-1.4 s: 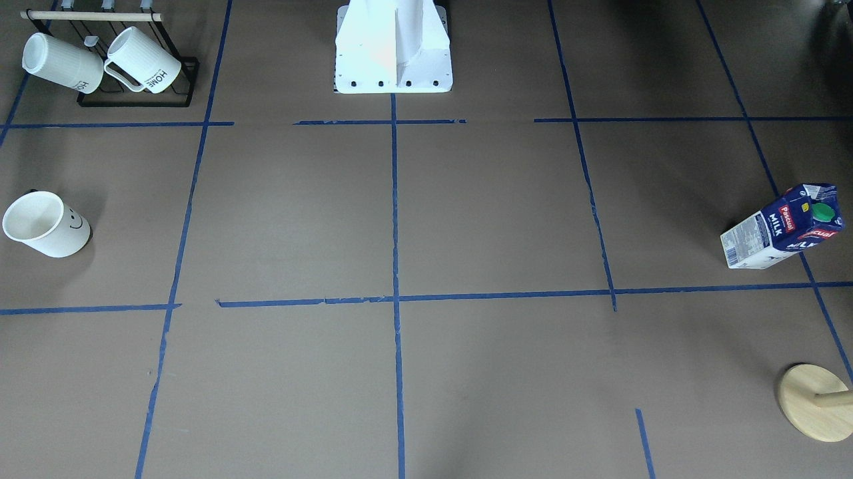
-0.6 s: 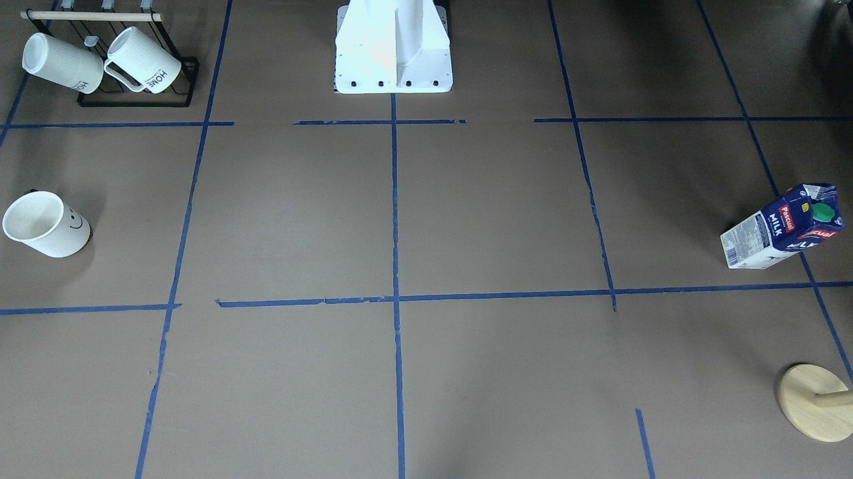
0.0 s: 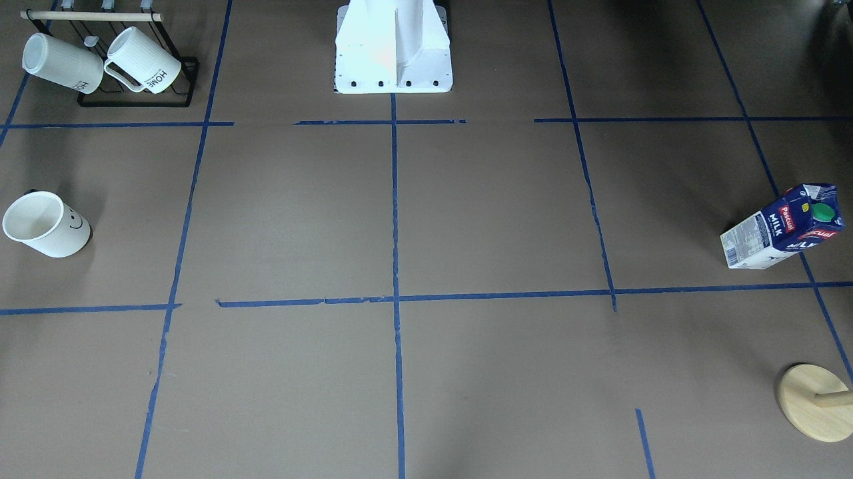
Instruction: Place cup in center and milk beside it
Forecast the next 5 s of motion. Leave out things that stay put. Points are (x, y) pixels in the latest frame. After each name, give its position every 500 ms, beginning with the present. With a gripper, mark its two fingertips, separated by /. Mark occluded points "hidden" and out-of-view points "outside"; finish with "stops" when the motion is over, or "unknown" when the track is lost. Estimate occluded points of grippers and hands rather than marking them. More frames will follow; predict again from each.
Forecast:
white cup with black handle: (47, 224) (47, 224) (47, 224) (47, 224) (176, 215) (322, 206) (353, 227) (374, 251) (386, 266) stops
robot's left gripper: outside outside outside outside outside outside outside outside outside outside/(819, 237) (844, 229)/(798, 230)
robot's right gripper: outside (33, 218)/outside (59, 218)/(14, 223) (62, 226)/(37, 228) (101, 218)/(98, 219) (302, 205)/(299, 205) (386, 236)/(383, 236) (379, 252)/(374, 251) (376, 244)/(341, 239) (375, 237)/(328, 231) (379, 234)/(332, 228)

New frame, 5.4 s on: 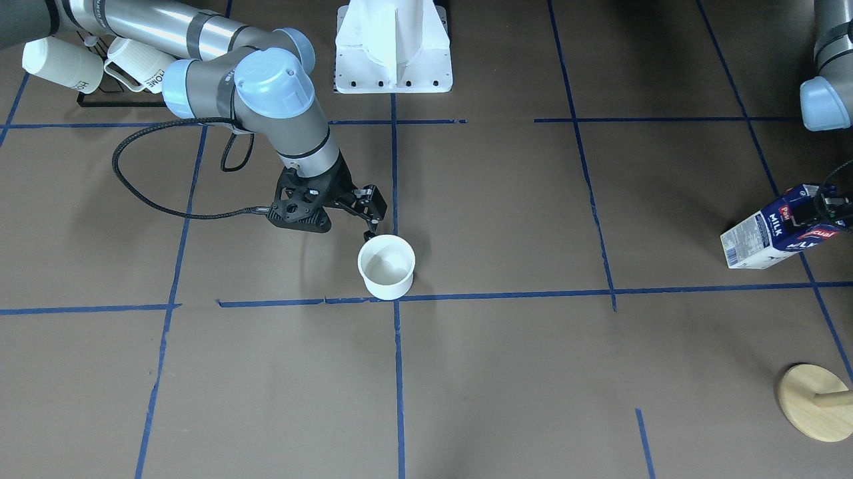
blue and white milk carton: (782, 228) (709, 235) (636, 242) (560, 249) (483, 256) (443, 259) stops
robot's left gripper: (830, 228)/(786, 229) (807, 228)/(785, 227) (694, 239)/(670, 239) (539, 249)/(515, 250) (467, 247)/(444, 249) (456, 254)/(431, 256) (479, 247)/(421, 252) (628, 234)/(560, 233) outside/(821, 241) outside outside
robot's right gripper: (380, 232)/(334, 226) (377, 229)/(331, 224) (288, 207)/(243, 205) (260, 203)/(215, 202) (263, 204)/(218, 203) (264, 204)/(219, 203) (260, 203)/(214, 203) (177, 207)/(133, 206) (53, 194)/(6, 202) outside outside

